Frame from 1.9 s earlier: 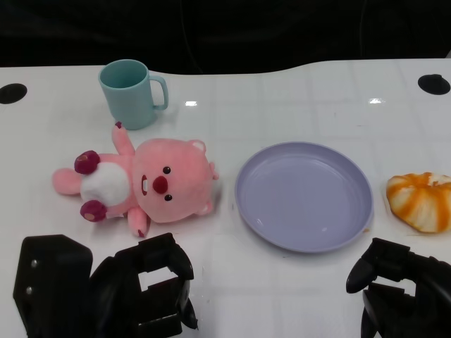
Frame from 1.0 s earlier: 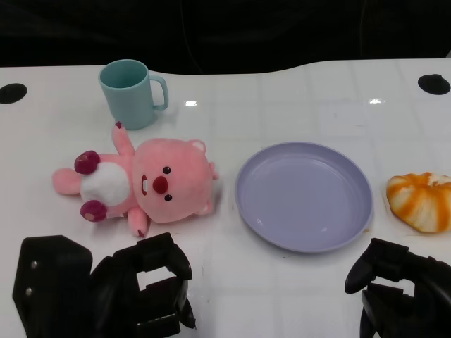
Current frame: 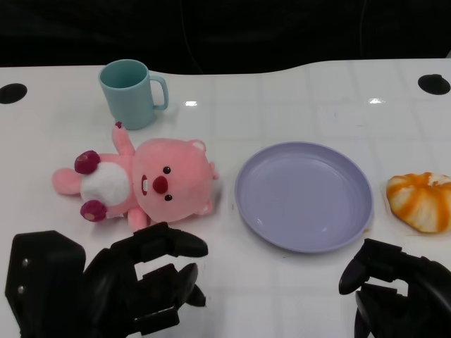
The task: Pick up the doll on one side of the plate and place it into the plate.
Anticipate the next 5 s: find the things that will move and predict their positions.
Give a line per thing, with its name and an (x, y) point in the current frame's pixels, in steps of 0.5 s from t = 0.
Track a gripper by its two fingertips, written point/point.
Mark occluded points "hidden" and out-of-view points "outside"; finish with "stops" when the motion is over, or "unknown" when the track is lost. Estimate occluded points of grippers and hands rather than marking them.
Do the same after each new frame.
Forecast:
left gripper: (195, 264)/(207, 252) (194, 255)/(198, 206) (184, 241)/(183, 163) (158, 219)/(161, 129) (136, 205)/(147, 118) (132, 204)/(141, 131) (129, 203)/(136, 142) (125, 199)/(131, 149) (122, 199)/(129, 154) (122, 202)/(130, 155) (122, 203)/(131, 152)

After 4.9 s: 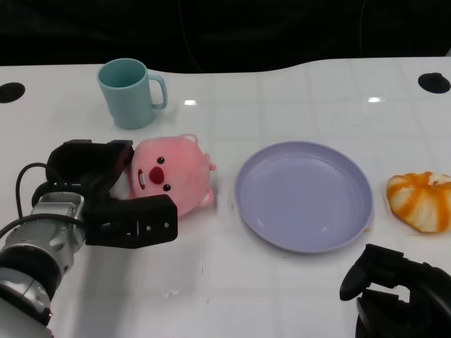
pink plush doll: (139, 180) (138, 179) (150, 170) (196, 156) (251, 157) (280, 164) (297, 174) (301, 185) stops
left gripper: (123, 204)/(131, 153) (121, 202)/(130, 150) (134, 192)/(144, 138) (181, 177)/(191, 122) (236, 176)/(246, 125) (265, 181)/(275, 132) (280, 187)/(294, 136) (284, 181)/(305, 118) (279, 172)/(297, 100) (275, 172)/(284, 101) (258, 180)/(270, 130)
right gripper: (359, 299)/(342, 299) (359, 300)/(343, 302) (360, 304)/(344, 305) (359, 306)/(343, 307) (354, 309)/(337, 310) (351, 311)/(335, 313) (350, 312)/(333, 314) (350, 311)/(333, 313) (351, 310)/(334, 312) (355, 307)/(338, 309) (357, 306)/(340, 308)

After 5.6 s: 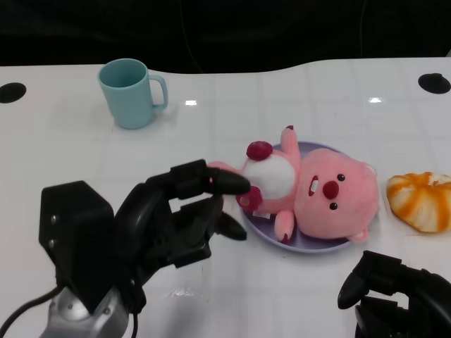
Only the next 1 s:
left gripper: (221, 197)/(250, 187) (189, 230)/(211, 229) (177, 257)/(198, 255)

